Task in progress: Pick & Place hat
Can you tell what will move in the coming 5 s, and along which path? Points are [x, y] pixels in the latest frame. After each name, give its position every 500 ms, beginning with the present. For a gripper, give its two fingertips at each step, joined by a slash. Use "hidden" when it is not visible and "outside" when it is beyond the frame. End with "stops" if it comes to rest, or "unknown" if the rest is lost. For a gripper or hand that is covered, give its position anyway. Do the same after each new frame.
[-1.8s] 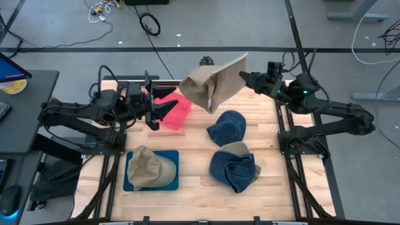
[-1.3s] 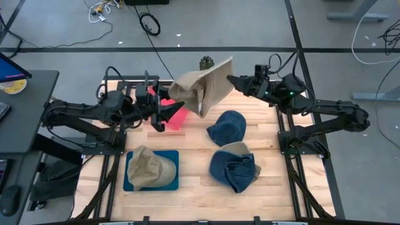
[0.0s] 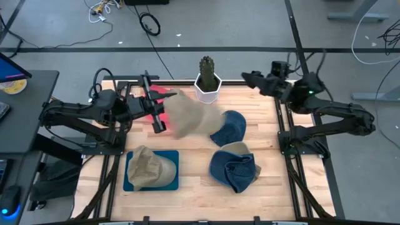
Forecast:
beige baseball cap: [192, 115] [187, 123] [175, 141] [161, 156] [153, 164] [153, 167] [153, 166] [151, 167] [149, 168] stops
robot's left gripper: [177, 94]/[178, 95] [177, 103]/[177, 104] [173, 127]/[173, 128] [163, 141]/[163, 141] [157, 150]/[157, 151] [156, 159]/[156, 160] [158, 161]/[157, 162] [149, 163]/[149, 163] [140, 165]/[140, 165] [138, 169]/[138, 170] [137, 168]/[135, 170]
robot's right gripper: [251, 77]/[242, 74] [257, 80]/[249, 78] [242, 87]/[237, 85] [235, 89]/[232, 88] [233, 91]/[231, 89] [233, 89]/[231, 88] [233, 90]/[231, 88] [231, 93]/[230, 91] stops

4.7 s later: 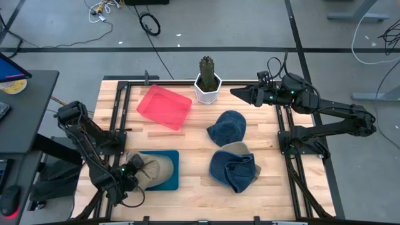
robot's left gripper: [138, 169]/[138, 170] [137, 165]/[134, 169] [133, 168]/[126, 177] [135, 159]/[131, 170] [161, 127]/[167, 137] [195, 129]/[196, 136] [201, 125]/[202, 127] [201, 124]/[202, 127] [201, 124]/[202, 127] [201, 124]/[202, 126] [201, 119]/[202, 122]
robot's right gripper: [231, 92]/[230, 90] [231, 93]/[230, 91] [231, 94]/[230, 92] [235, 104]/[235, 101] [240, 126]/[241, 121] [237, 140]/[238, 133] [236, 148]/[237, 139] [237, 157]/[238, 149] [236, 159]/[237, 151] [238, 161]/[240, 155] [240, 158]/[240, 158]

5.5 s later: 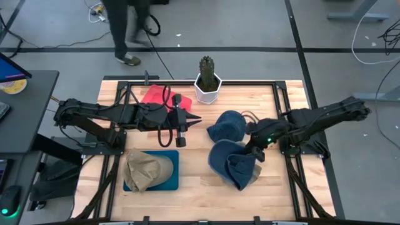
blue baseball cap: [232, 163] [239, 129] [246, 94] [243, 76] [233, 71] [229, 74] [228, 81] [228, 83] [226, 85] [228, 96] [216, 101]
robot's left gripper: [202, 118]/[202, 120] [201, 115]/[201, 117] [201, 105]/[201, 108] [196, 92]/[200, 108] [200, 83]/[208, 103] [197, 75]/[207, 93] [198, 76]/[206, 89] [200, 79]/[206, 91] [203, 85]/[204, 87] [202, 84]/[203, 85] [193, 78]/[194, 79]
robot's right gripper: [243, 151]/[243, 151] [243, 134]/[243, 134] [258, 88]/[257, 87] [253, 71]/[253, 71] [240, 73]/[240, 73] [236, 75]/[236, 75] [235, 80]/[235, 80] [236, 83]/[235, 83] [233, 84]/[233, 84] [235, 87]/[230, 83] [241, 95]/[234, 89]

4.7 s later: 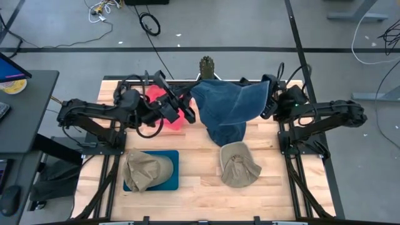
blue baseball cap: [229, 102] [202, 96] [195, 97] [193, 103] [193, 104] [199, 106] [203, 105] [206, 101] [207, 101] [208, 106] [209, 111]
robot's left gripper: [200, 82]/[201, 83] [188, 74]/[189, 75] [190, 76]/[191, 77] [190, 87]/[191, 88] [190, 87]/[191, 88] [192, 89]/[193, 90] [193, 89]/[194, 91] [182, 84]/[190, 94] [157, 74]/[165, 81] [172, 100]/[170, 102] [186, 108]/[184, 110]
robot's right gripper: [239, 90]/[232, 83] [243, 100]/[238, 95] [239, 109]/[236, 107] [230, 107]/[224, 109] [221, 108]/[212, 112] [219, 107]/[213, 109] [217, 108]/[216, 108] [222, 103]/[221, 103] [226, 103]/[226, 103] [228, 106]/[228, 106] [225, 114]/[225, 114]

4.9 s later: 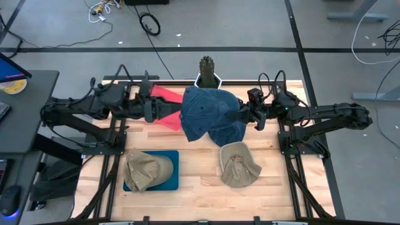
blue baseball cap: [209, 111] [208, 110] [208, 112] [208, 115] [199, 119] [178, 114] [166, 107] [165, 101] [165, 100] [166, 101] [166, 103]
robot's left gripper: [184, 105]/[183, 107] [192, 117]/[189, 120] [192, 113]/[191, 114] [192, 116]/[191, 116] [185, 120]/[185, 120] [176, 107]/[176, 107] [166, 94]/[166, 95] [170, 91]/[170, 91] [165, 98]/[165, 98] [166, 99]/[166, 100] [171, 96]/[172, 96]
robot's right gripper: [226, 114]/[226, 114] [225, 114]/[225, 114] [224, 113]/[224, 113] [227, 118]/[223, 116] [229, 130]/[222, 126] [225, 133]/[224, 130] [224, 132]/[224, 130] [224, 130]/[224, 129] stops

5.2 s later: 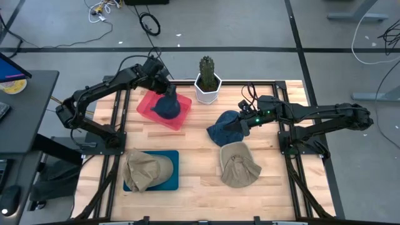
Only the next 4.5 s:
robot's left gripper: [175, 92]/[175, 92] [168, 98]/[168, 98] [161, 96]/[162, 97] [156, 92]/[156, 92] [154, 92]/[156, 92] [150, 89]/[157, 91] [150, 74]/[156, 76] [166, 90]/[167, 96] [174, 109]/[172, 118] [183, 125]/[180, 134]
robot's right gripper: [223, 128]/[223, 127] [223, 128]/[223, 127] [223, 128]/[223, 126] [223, 128]/[223, 126] [223, 128]/[223, 126] [223, 128]/[224, 127] [228, 119]/[231, 118] [240, 106]/[243, 104] [238, 106]/[243, 101] [236, 109]/[241, 103]

